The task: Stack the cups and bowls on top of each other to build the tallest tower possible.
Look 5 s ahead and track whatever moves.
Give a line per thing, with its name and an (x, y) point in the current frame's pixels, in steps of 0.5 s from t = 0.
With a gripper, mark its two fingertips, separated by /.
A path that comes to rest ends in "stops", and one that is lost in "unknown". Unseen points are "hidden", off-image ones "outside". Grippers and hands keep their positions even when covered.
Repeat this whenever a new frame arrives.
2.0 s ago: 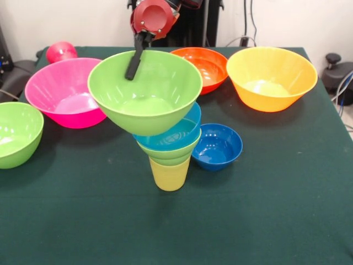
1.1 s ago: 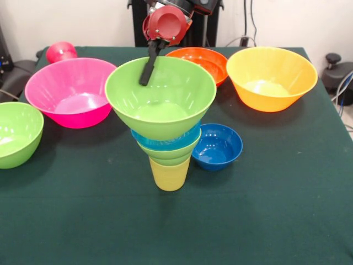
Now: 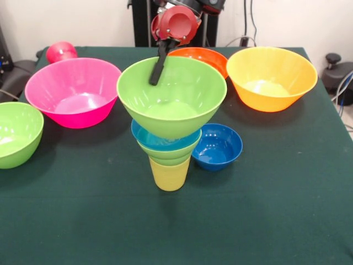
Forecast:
large green bowl: (172, 96) (175, 94) (172, 92) (164, 90) (160, 90) (158, 89) (158, 91) (160, 96) (159, 98) stops
robot gripper: (153, 83)/(155, 81) (156, 82)/(158, 80) (153, 81)/(155, 79) (147, 79)/(149, 77) (143, 79)/(145, 76) (141, 78)/(143, 76) (142, 80)/(144, 78) (143, 84)/(146, 82) (143, 87)/(145, 85) stops

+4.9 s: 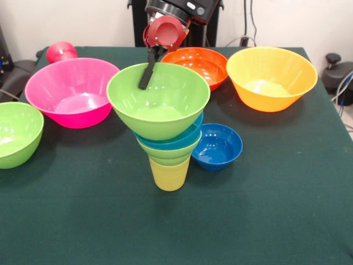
large green bowl: (158, 99) (157, 101) (154, 102) (158, 103) (161, 103) (163, 103) (163, 103) (159, 102) (159, 101) (163, 100) (166, 100)
robot gripper: (142, 88)/(144, 86) (141, 89)/(143, 87) (138, 91)/(141, 88) (142, 91)/(144, 89) (145, 91)/(147, 89) (147, 92)/(149, 89) (147, 91)/(149, 89) (144, 90)/(146, 88) (144, 89)/(146, 86) (147, 89)/(150, 86) (150, 89)/(152, 87)

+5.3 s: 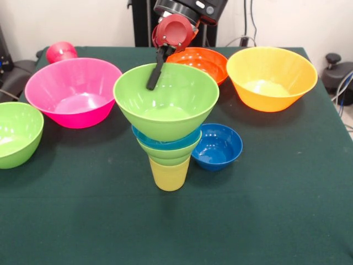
large green bowl: (166, 100) (166, 101) (166, 101) (166, 100) (166, 106) (166, 105) (166, 105) (170, 106) stops
robot gripper: (150, 89)/(152, 87) (150, 89)/(152, 87) (150, 89)/(152, 87) (149, 89)/(152, 87) (149, 89)/(153, 79) (147, 89)/(152, 78) (146, 86)/(151, 75) (129, 58)/(131, 59) (115, 32)/(112, 23) (123, 24)/(120, 10) (144, 27)/(144, 16)

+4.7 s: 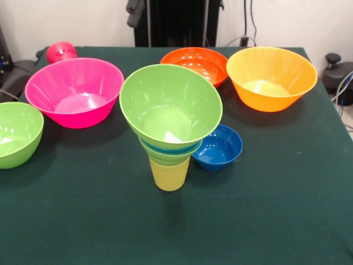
robot gripper: (132, 25)/(130, 11) (152, 28)/(153, 19) (210, 18)/(200, 19) (255, 7)/(239, 12) (249, 11)/(232, 15) (234, 14)/(218, 17) (221, 17)/(206, 18) (229, 8)/(213, 15) (223, 1)/(209, 5) (215, 0)/(199, 6) (203, 4)/(185, 15)

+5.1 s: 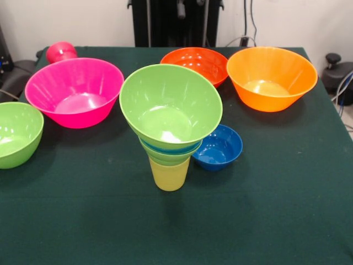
robot gripper: (200, 4)/(181, 17) (191, 14)/(173, 25) (191, 18)/(173, 28) (189, 28)/(170, 35) (188, 38)/(169, 44) (183, 44)/(165, 48) (181, 48)/(163, 50) (181, 49)/(162, 52) (179, 49)/(161, 52) (177, 50)/(158, 53) (175, 51)/(157, 55)

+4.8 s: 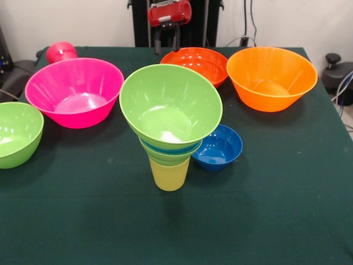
red-orange shallow bowl: (195, 70) (195, 70) (195, 70) (195, 70) (195, 70) (195, 70) (195, 70) (195, 70) (197, 68) (203, 62) (208, 56)
robot gripper: (176, 51)/(158, 54) (174, 52)/(156, 55) (174, 54)/(156, 56) (174, 56)/(156, 58) (175, 58)/(157, 60) (178, 61)/(160, 63) (180, 63)/(162, 65) (180, 64)/(166, 65) (181, 62)/(175, 63) (187, 55)/(183, 57) (192, 50)/(187, 51)

